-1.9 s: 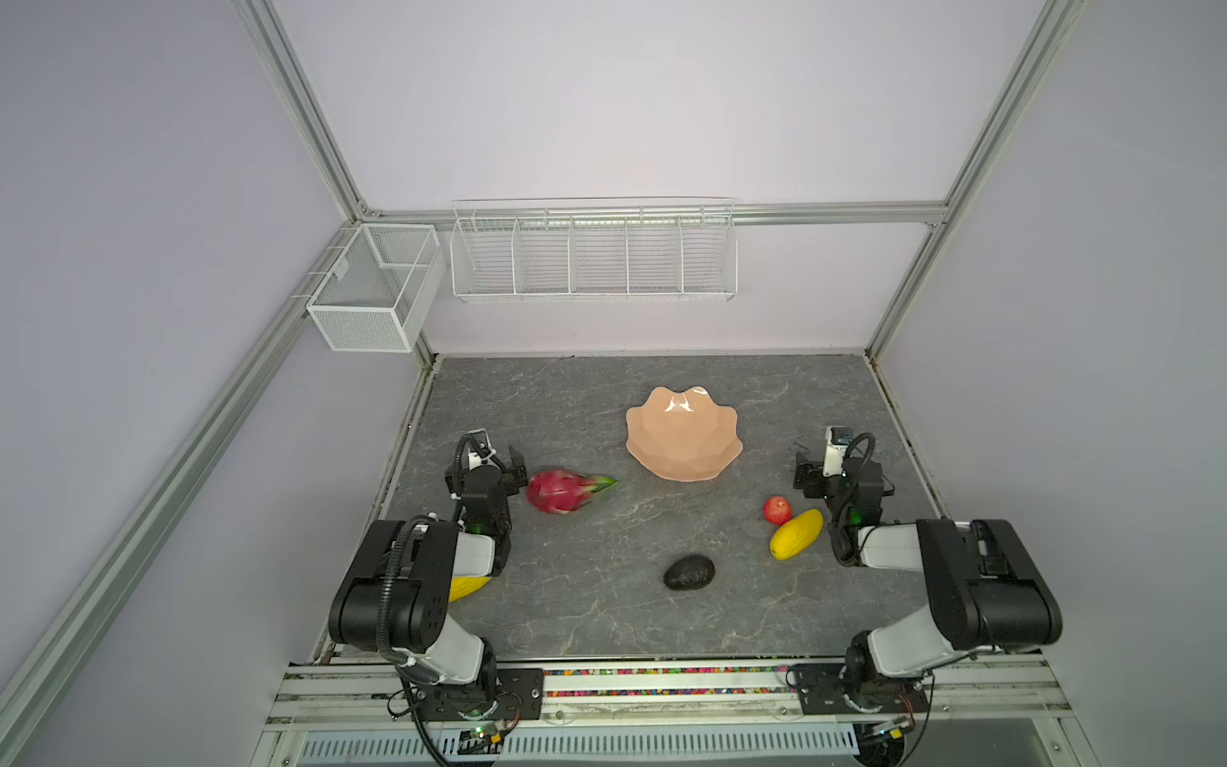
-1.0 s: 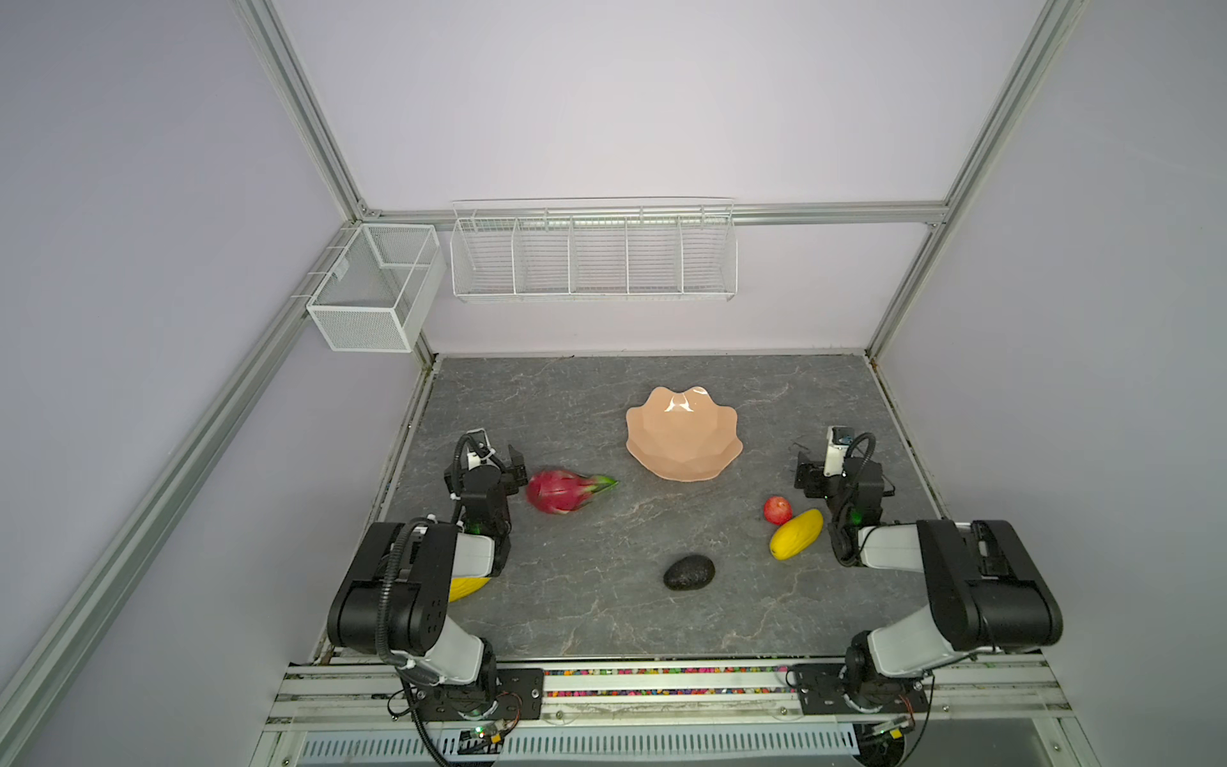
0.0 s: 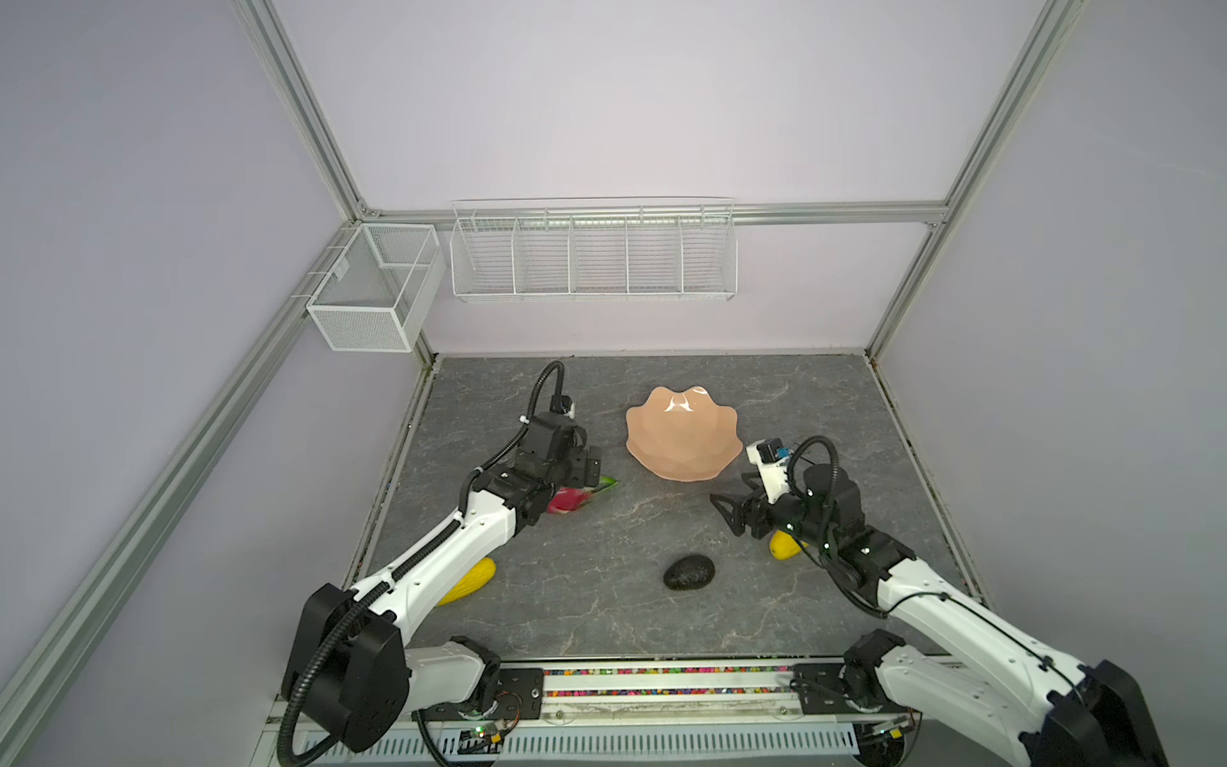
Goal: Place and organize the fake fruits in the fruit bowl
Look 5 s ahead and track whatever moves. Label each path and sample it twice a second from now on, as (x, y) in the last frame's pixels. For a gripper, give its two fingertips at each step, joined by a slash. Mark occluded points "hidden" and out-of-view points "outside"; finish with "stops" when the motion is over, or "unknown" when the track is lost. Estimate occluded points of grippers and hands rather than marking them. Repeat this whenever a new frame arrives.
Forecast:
pink dragon fruit: (564, 491) (573, 493) (602, 496) (609, 499) (608, 500) (608, 497) (608, 494) (647, 450) (684, 419) stops
left gripper: (569, 460)/(596, 456) (552, 484)/(577, 483) (602, 487)/(604, 510) (615, 488)/(606, 521) (620, 490)/(597, 516) (614, 487)/(598, 516) (605, 483)/(600, 516) (638, 438)/(638, 475) (678, 409)/(681, 445) (683, 410)/(688, 443) (684, 415)/(692, 449)
right gripper: (709, 497)/(744, 479) (697, 511)/(732, 488) (696, 513)/(731, 490) (695, 516)/(728, 491) (693, 516)/(727, 493) (693, 515)/(727, 492) (694, 514)/(728, 491) (712, 492)/(746, 478) (730, 481)/(766, 470) stops

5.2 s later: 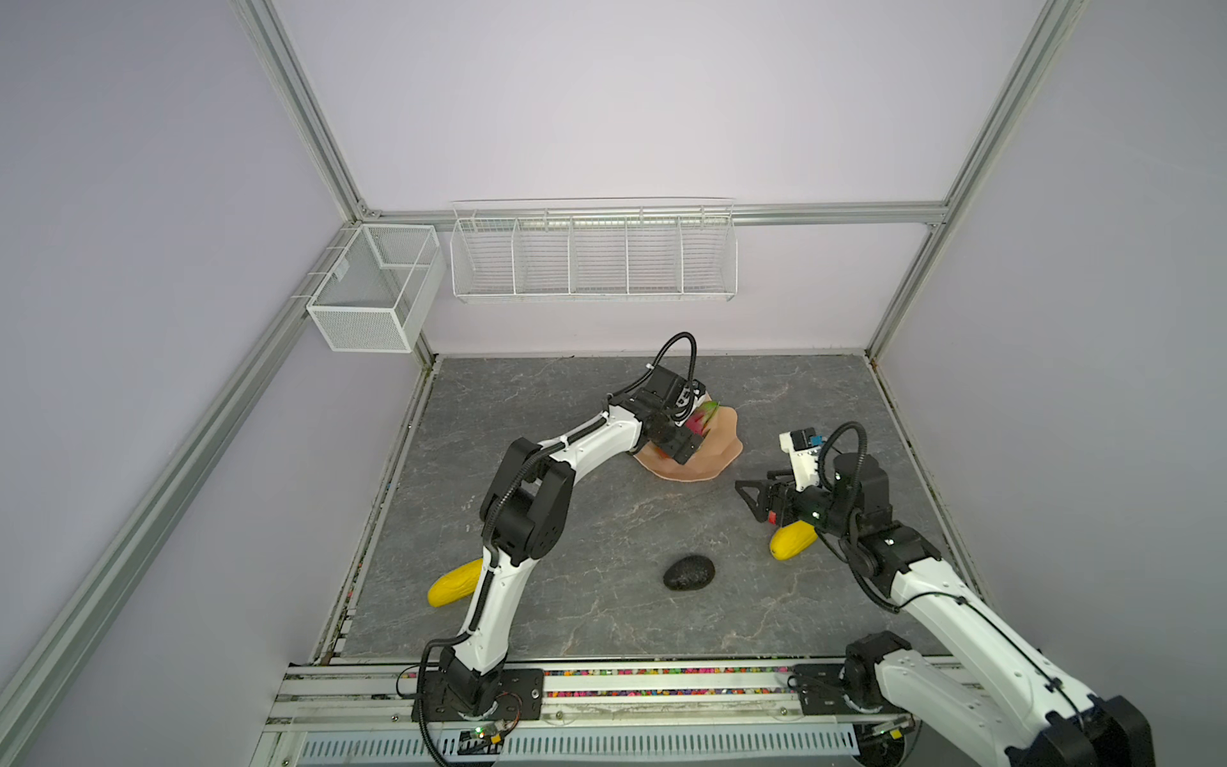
long yellow fruit: (460, 583) (460, 583) (460, 583) (460, 583) (460, 583) (460, 583) hidden (466, 489) (472, 474) (466, 493) (466, 493)
left gripper: (684, 418)/(694, 453) (673, 412)/(681, 445) (578, 488)/(587, 509) (542, 550)/(566, 550) (532, 526)/(557, 531) (495, 542)/(523, 555) (464, 606)/(494, 611) (456, 549)/(481, 558) (473, 462)/(462, 487) (477, 466)/(458, 487) (472, 489)/(453, 516)
right gripper: (734, 483)/(771, 472) (730, 485)/(767, 474) (681, 524)/(707, 500) (651, 553)/(668, 522) stops

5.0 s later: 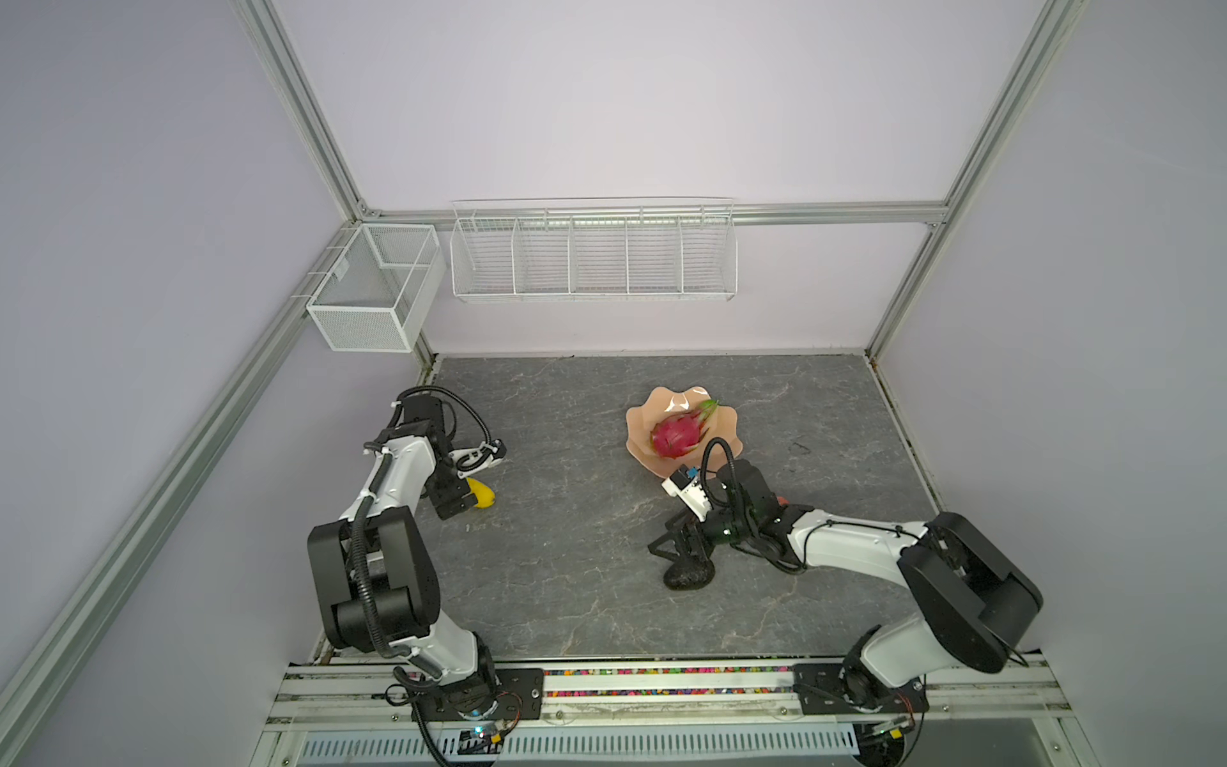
long yellow fruit: (466, 493) (466, 491) (473, 486) (537, 462) (673, 414) (703, 433) stops
left gripper: (472, 489)/(453, 516) (474, 485)/(458, 512) (480, 475)/(473, 502) (541, 447)/(542, 475) (675, 401)/(681, 430) (700, 422)/(721, 441) (707, 426)/(732, 443) (697, 443)/(709, 466) (676, 502)/(647, 534) (685, 525)/(642, 554) (682, 524)/(639, 553)
right gripper: (648, 546)/(669, 520) (653, 540)/(674, 514) (683, 513)/(707, 492) (729, 485)/(758, 485) (759, 483)/(782, 518) (767, 491)/(790, 526) (778, 497)/(798, 529) (781, 508)/(801, 538) (775, 524)/(795, 552) (781, 530)/(807, 554) (786, 522)/(812, 543)

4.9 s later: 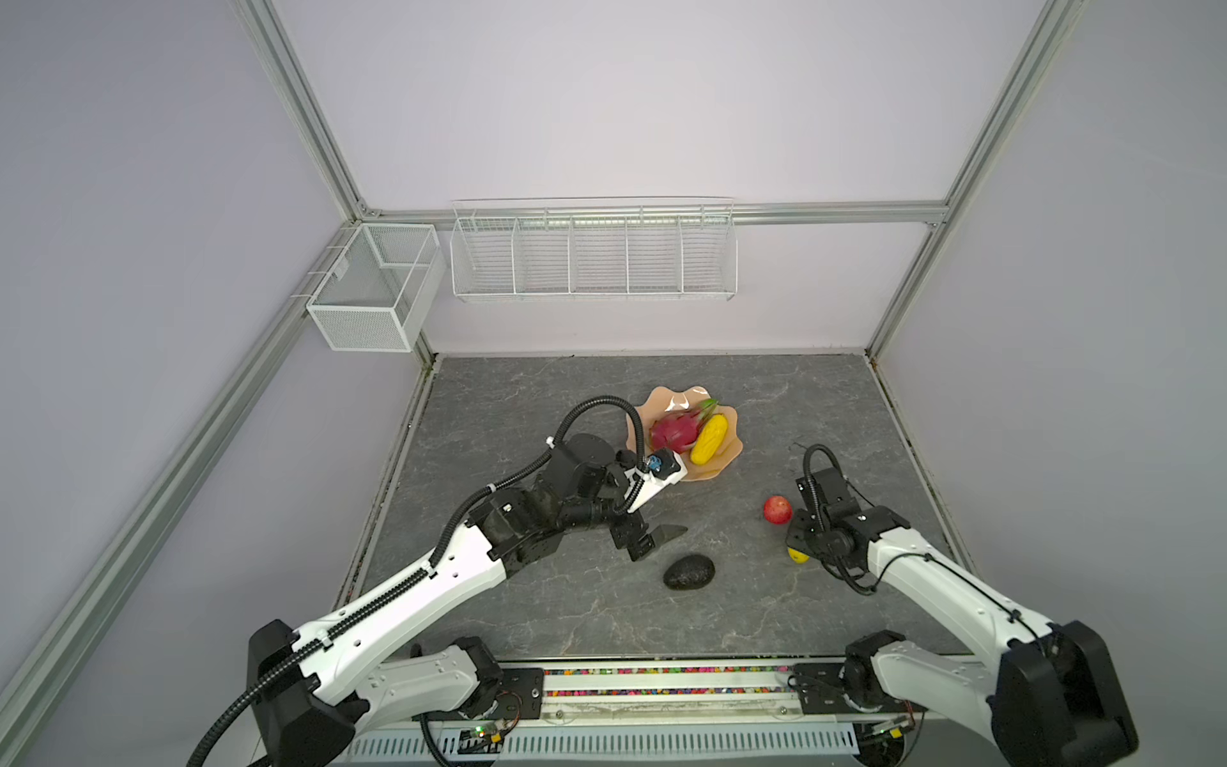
yellow mango: (807, 539) (774, 447) (694, 443) (689, 453) stops
dark avocado: (688, 571) (688, 571) (688, 571) (688, 571) (688, 571) (688, 571) (688, 571) (687, 563) (685, 549) (648, 422) (646, 428)
left gripper: (688, 529)/(640, 558) (640, 491)/(631, 523) (621, 481)/(610, 512) (621, 481)/(608, 521) (623, 481)/(606, 531) (652, 523)/(630, 566) (681, 566)/(654, 600) (697, 552)/(672, 590) (699, 538)/(678, 571) (650, 407)/(652, 441) (656, 410)/(650, 443)
right gripper: (790, 533)/(817, 554) (763, 451)/(784, 466) (684, 439)/(696, 462) (673, 444)/(686, 468) (661, 449)/(677, 474) (698, 469)/(709, 495) (734, 489)/(742, 516) (743, 524)/(757, 553) (753, 525)/(768, 554) (721, 481)/(740, 512) (721, 483)/(744, 516)

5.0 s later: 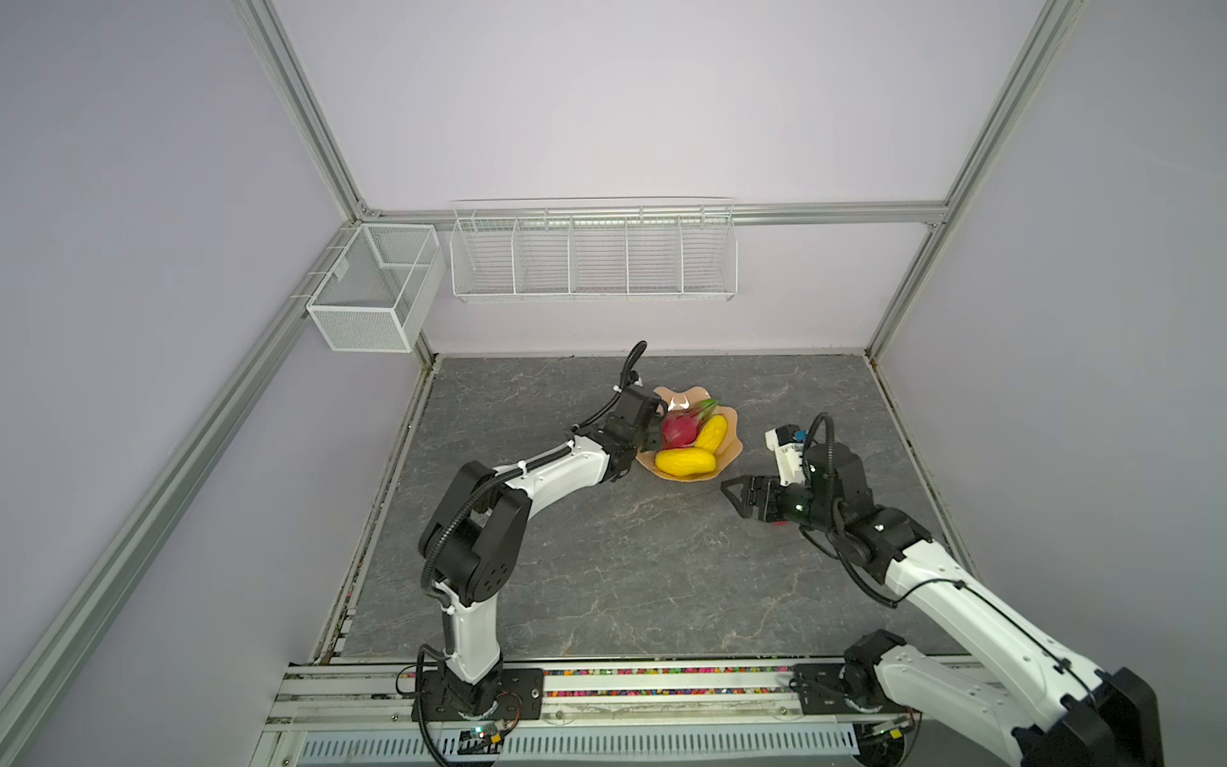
small red apple: (776, 510) (776, 510) (776, 510) (776, 510) hidden hidden (755, 443) (730, 434) (723, 443) stops
left gripper: (656, 410)/(650, 443) (661, 416)/(652, 449) (664, 417)/(655, 451) (676, 432)/(678, 460) (673, 468)/(688, 481) (668, 467)/(683, 481) (661, 466)/(677, 481) (650, 468)/(665, 482) (621, 474)/(641, 488) (470, 443)/(516, 439) (460, 458)/(510, 456)
right gripper: (721, 483)/(744, 516) (729, 485)/(752, 520) (739, 491)/(757, 518) (756, 491)/(760, 517) (769, 491)/(761, 516) (767, 459)/(759, 485) (759, 430)/(751, 457) (735, 418)/(726, 442) (734, 417)/(725, 440) (798, 434)/(792, 461) (803, 468)/(803, 495)

